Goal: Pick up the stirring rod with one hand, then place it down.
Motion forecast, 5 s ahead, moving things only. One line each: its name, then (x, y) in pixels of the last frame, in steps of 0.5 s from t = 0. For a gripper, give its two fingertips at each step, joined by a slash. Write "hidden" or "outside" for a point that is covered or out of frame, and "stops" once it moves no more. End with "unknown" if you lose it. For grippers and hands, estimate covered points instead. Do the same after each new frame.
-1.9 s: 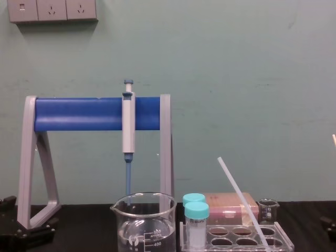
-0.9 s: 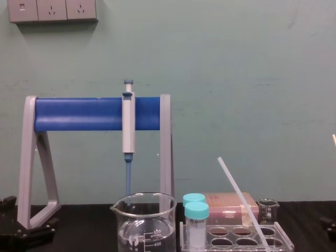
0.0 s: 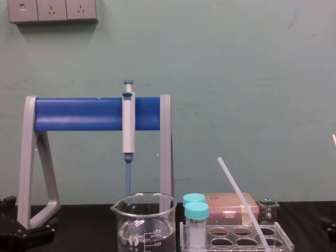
right black gripper: (323, 222)/(335, 200) (323, 222)/(335, 200) (313, 208)/(332, 185) (303, 193)/(329, 170) (282, 188)/(309, 166) (264, 188)/(286, 166) (251, 184)/(272, 165) (235, 184)/(255, 166) (225, 186)/(245, 168) (219, 187)/(239, 170) (219, 187)/(239, 170)

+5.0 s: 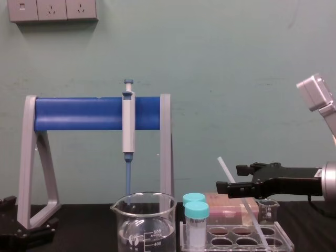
translucent white stirring rod: (249, 213) (249, 213) (252, 212) (254, 209) (254, 196) (253, 164) (252, 143) (257, 146) (259, 149) stops
right black gripper: (219, 187)/(239, 170) (222, 185)/(236, 172) (227, 181)/(233, 176) (230, 178)/(233, 175) (232, 164)/(235, 161) (234, 130)/(237, 127) (234, 108)/(240, 104) (240, 110)/(246, 106) (244, 111)/(250, 108) stops

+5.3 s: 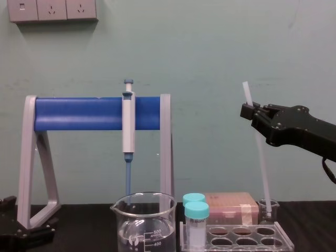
translucent white stirring rod: (259, 149) (259, 149) (259, 149) (259, 149) (259, 150) (259, 158) (259, 170) (256, 183) (255, 194) (255, 202) (253, 204)
right black gripper: (244, 111)/(250, 108) (244, 111)/(250, 108) (244, 111)/(250, 108) (244, 111)/(250, 108) (243, 113)/(250, 109) (243, 122)/(249, 118) (243, 135)/(249, 132) (239, 149)/(244, 145) (238, 161)/(243, 157) (237, 168)/(242, 165) (235, 170)/(242, 164)

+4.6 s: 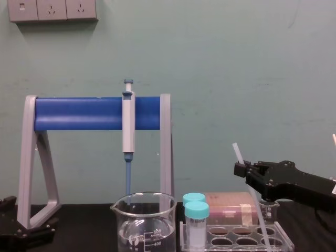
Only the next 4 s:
translucent white stirring rod: (255, 203) (253, 204) (250, 208) (247, 212) stops
right black gripper: (237, 170)/(242, 166) (234, 170)/(242, 163) (230, 169)/(244, 157) (226, 168)/(246, 150) (235, 148)/(262, 126) (260, 148)/(292, 135) (270, 166)/(304, 162) (269, 173)/(302, 169) (269, 173)/(302, 169)

